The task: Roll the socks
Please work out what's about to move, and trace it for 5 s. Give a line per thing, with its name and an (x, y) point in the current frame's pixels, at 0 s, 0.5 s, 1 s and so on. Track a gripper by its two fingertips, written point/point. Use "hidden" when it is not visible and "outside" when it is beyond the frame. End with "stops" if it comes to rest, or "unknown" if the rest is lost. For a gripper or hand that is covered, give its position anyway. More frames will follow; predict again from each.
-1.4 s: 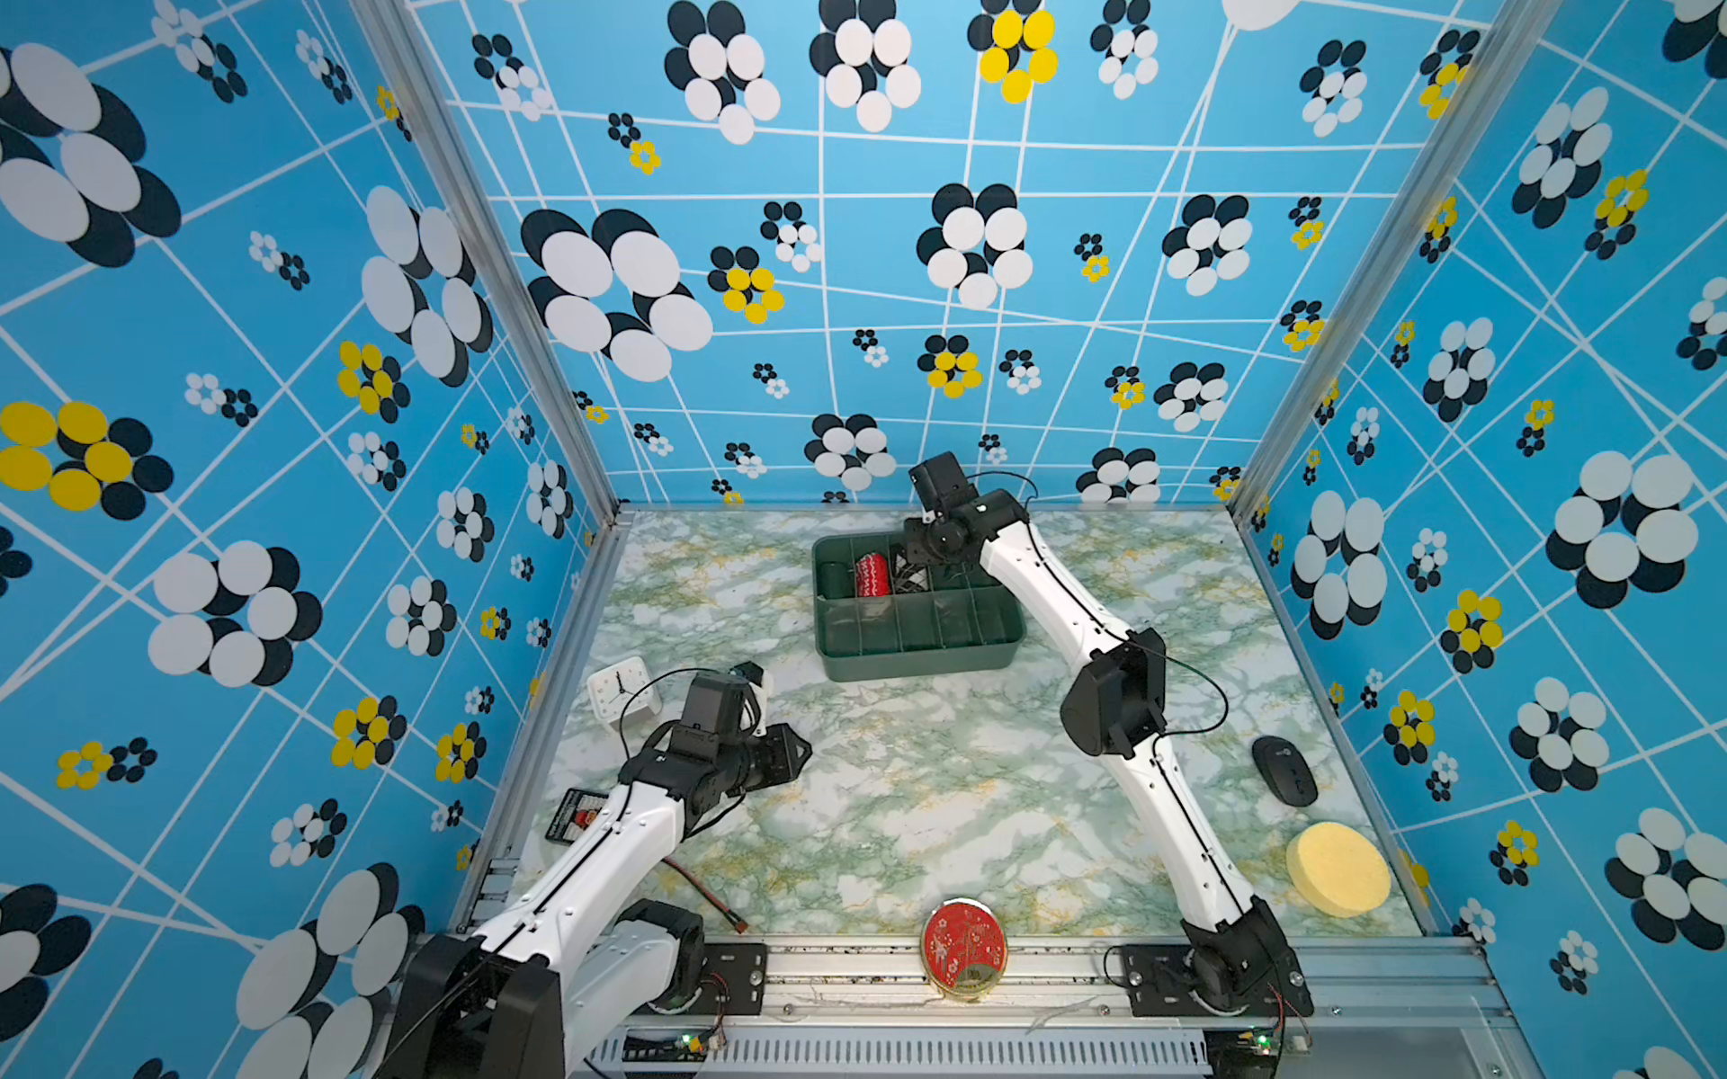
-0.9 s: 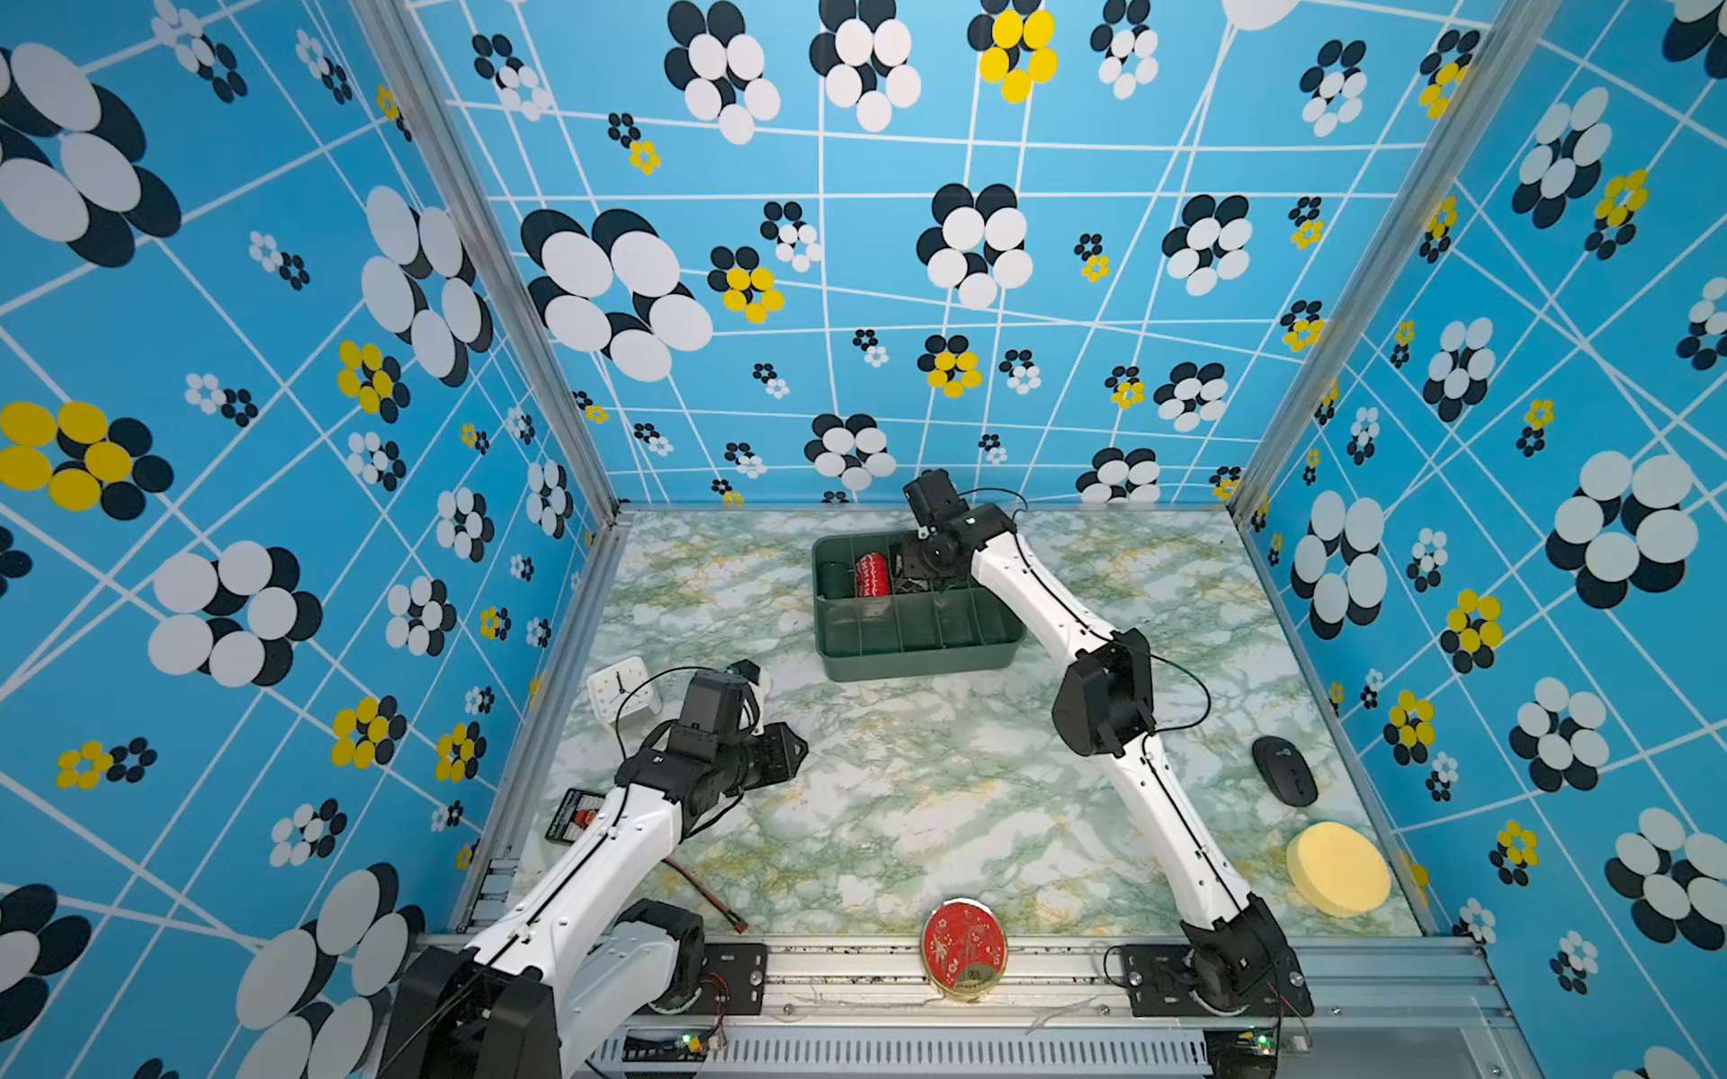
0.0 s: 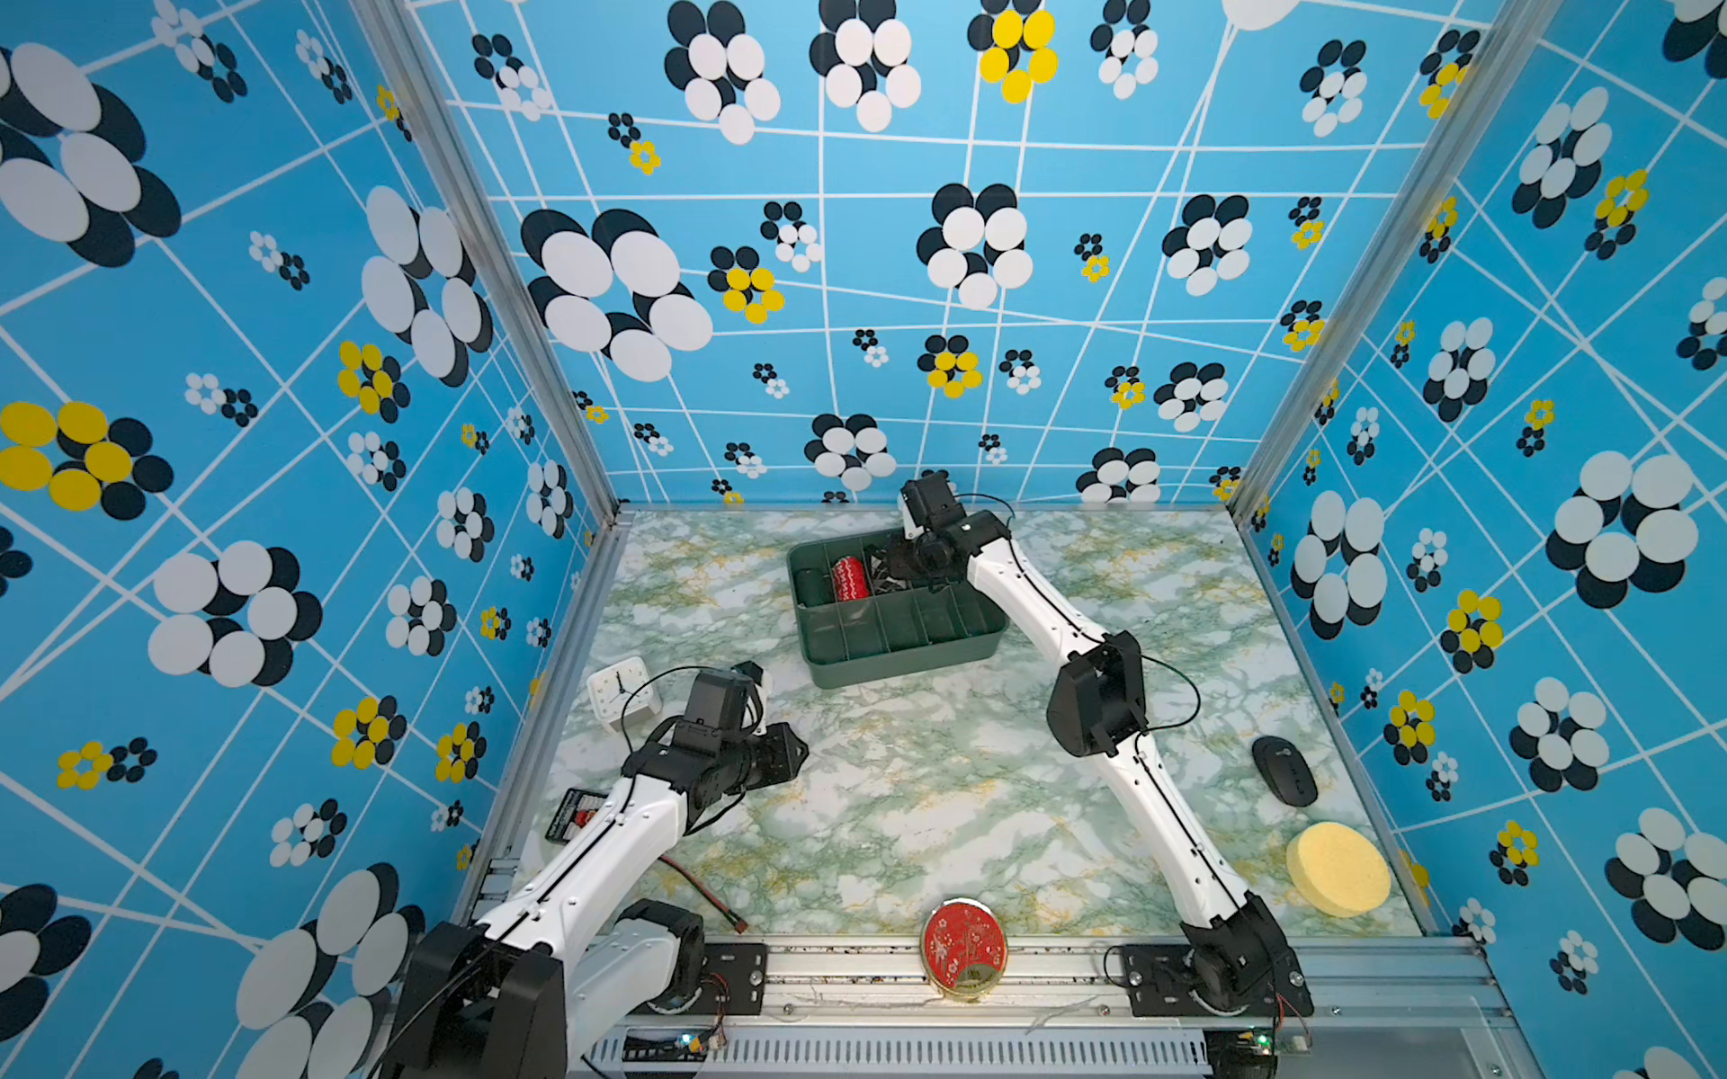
robot's left gripper: (794, 754)/(808, 750) (784, 740)/(800, 736) (765, 741)/(782, 737) (764, 740)/(781, 736) (754, 725)/(773, 720) (737, 691)/(766, 686) (675, 672)/(743, 660) (659, 703)/(727, 689) (682, 668)/(745, 663) (681, 648)/(744, 643) (681, 648)/(745, 643)
robot's right gripper: (889, 562)/(904, 562) (909, 543)/(933, 543) (1031, 566)/(1065, 568) (1156, 648)/(1204, 663) (1163, 639)/(1212, 653) (1145, 660)/(1193, 669) (1145, 646)/(1195, 655) (1145, 645)/(1194, 654) (1136, 644)/(1202, 655) stops

